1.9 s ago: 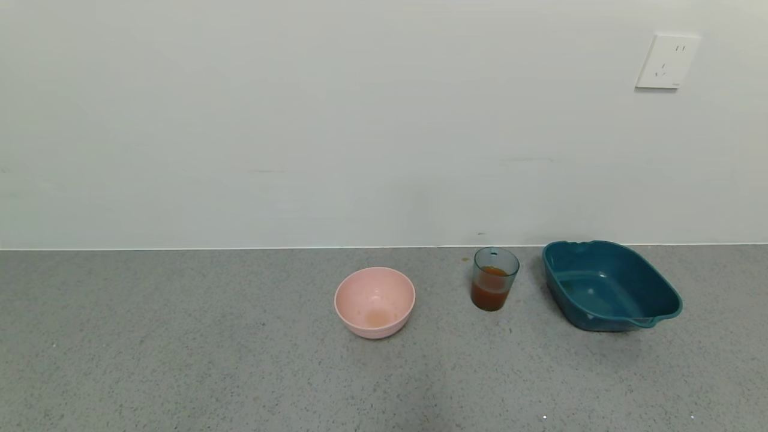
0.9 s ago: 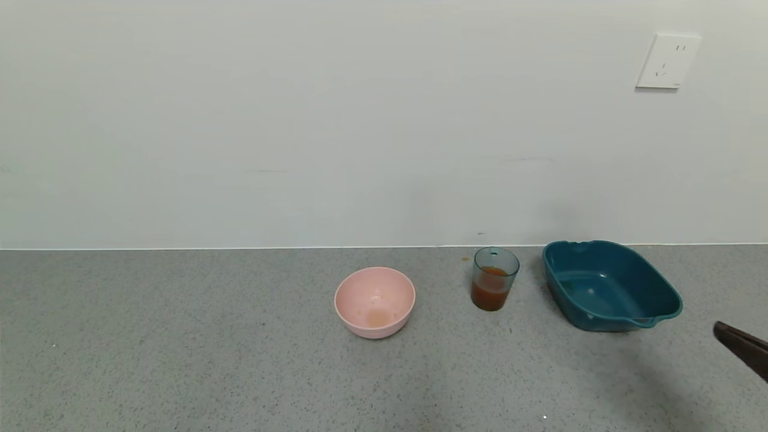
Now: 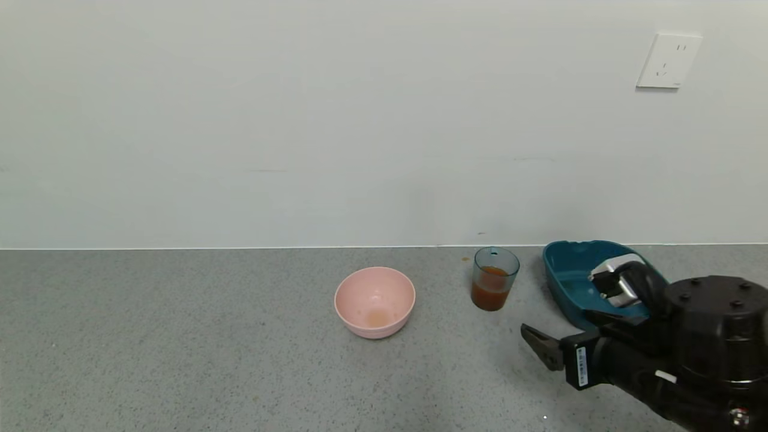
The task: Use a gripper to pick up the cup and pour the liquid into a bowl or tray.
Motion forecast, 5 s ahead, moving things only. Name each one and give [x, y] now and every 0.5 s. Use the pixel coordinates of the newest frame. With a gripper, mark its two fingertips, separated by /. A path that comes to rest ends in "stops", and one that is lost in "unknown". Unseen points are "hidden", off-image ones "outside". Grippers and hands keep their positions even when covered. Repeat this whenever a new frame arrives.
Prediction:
robot's right gripper: [527, 327]/[586, 312] [498, 325]/[553, 314] [485, 316]/[536, 308] [478, 302]/[526, 298] [474, 291]/[520, 288] [472, 282]/[517, 280] [472, 277]/[516, 276] [469, 277]/[513, 276] stops

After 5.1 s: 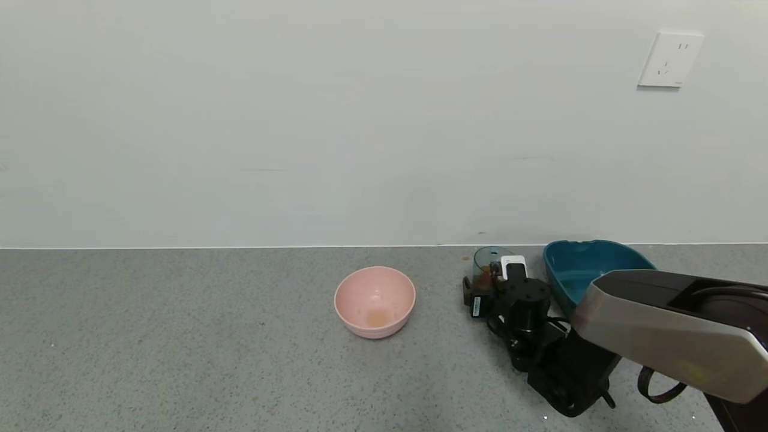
translucent blue cup: [492, 278] [491, 277] [492, 274] [494, 259] [515, 228] [563, 201] [615, 204] [646, 215] [658, 226] [656, 230] [655, 231]
robot's right gripper: [467, 279]/[509, 279] [472, 279]/[506, 278] [474, 277]/[508, 277] [475, 263]/[510, 262] [492, 231]/[529, 231] [541, 202]/[581, 201] [592, 209]/[633, 204] [627, 222]/[669, 212] [637, 238]/[678, 224] [636, 245]/[676, 228] [636, 251]/[675, 231]

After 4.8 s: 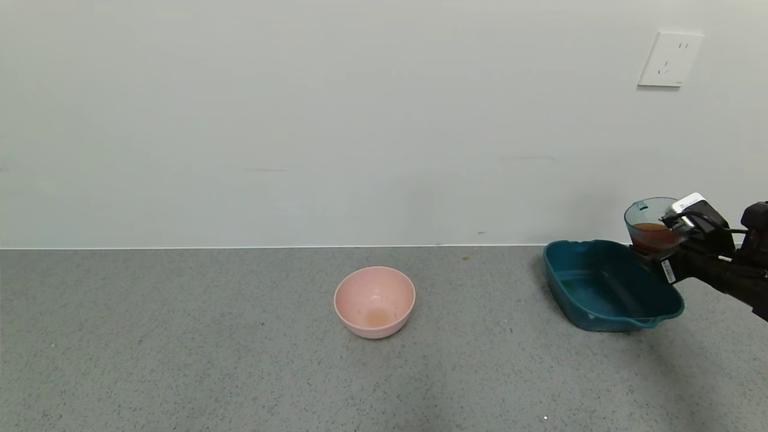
robot's right gripper: [637, 247]/[676, 229] [638, 253]/[676, 232] [642, 252]/[678, 227] [647, 253]/[681, 224] [654, 256]/[683, 223] [662, 258]/[687, 223] [665, 256]/[685, 220] stops

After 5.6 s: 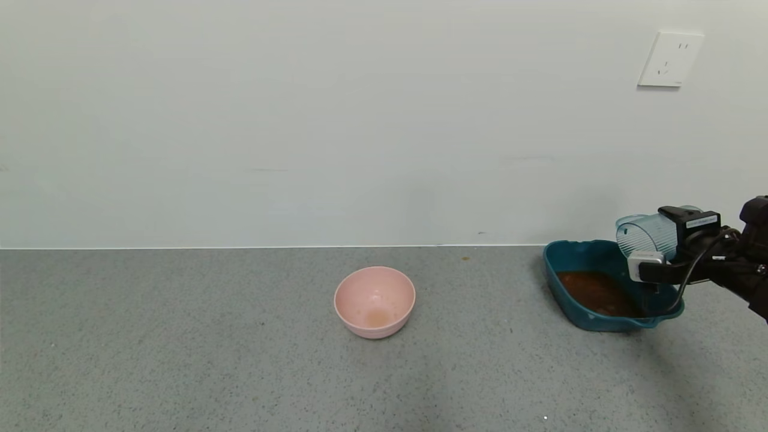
translucent blue cup: [658, 233] [660, 234] [663, 235] [666, 237] [669, 247] [670, 244] [678, 236] [680, 233] [642, 225] [601, 216] [560, 208]
robot's right gripper: [667, 249]/[664, 213] [666, 248]/[663, 211] [666, 249]/[663, 212] [676, 254]/[673, 217] [678, 268]/[687, 230] [667, 266]/[696, 234] [669, 257]/[710, 232] [658, 246]/[705, 232] [632, 229]/[678, 222] [587, 219]/[631, 215] [534, 212]/[577, 211]

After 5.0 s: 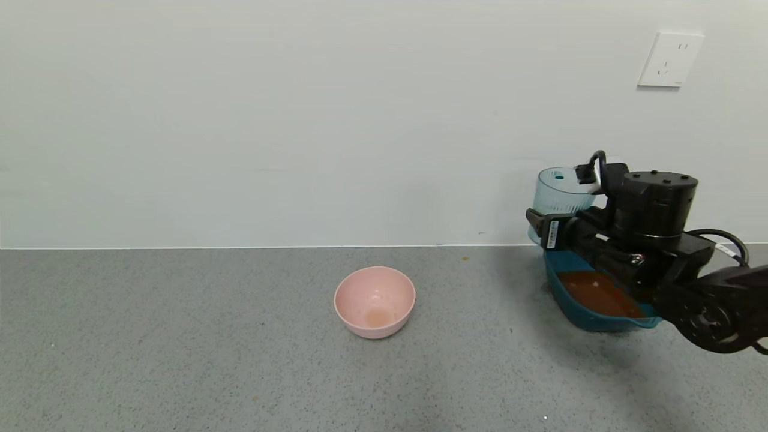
translucent blue cup: [560, 208] [523, 226] [485, 245] [475, 254] [470, 262] [466, 269] stops
robot's right gripper: [534, 212]/[577, 211] [490, 229]/[528, 227] [466, 248]/[500, 246] [455, 261]/[488, 259] [450, 268]/[482, 265] [449, 271]/[481, 268] [449, 272]/[481, 269] [448, 275]/[483, 271] [446, 275]/[485, 270] [448, 275]/[489, 270] [466, 260]/[513, 253]

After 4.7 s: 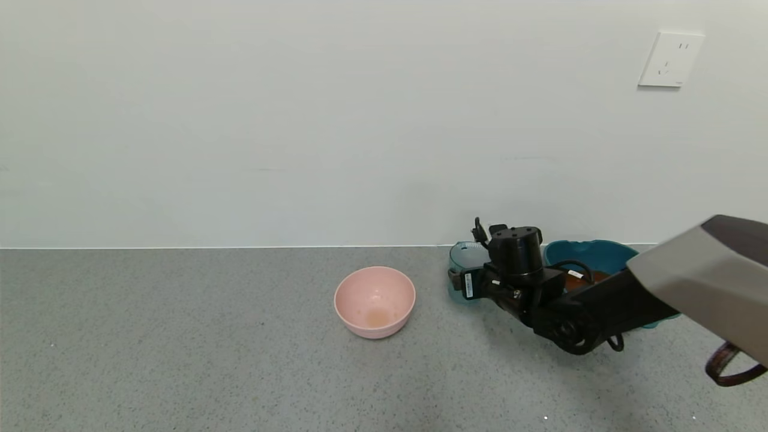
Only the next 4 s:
robot's right gripper: [453, 270]/[497, 264] [484, 250]/[534, 242] [550, 231]/[611, 222] [668, 234]/[741, 227] outside outside outside outside outside

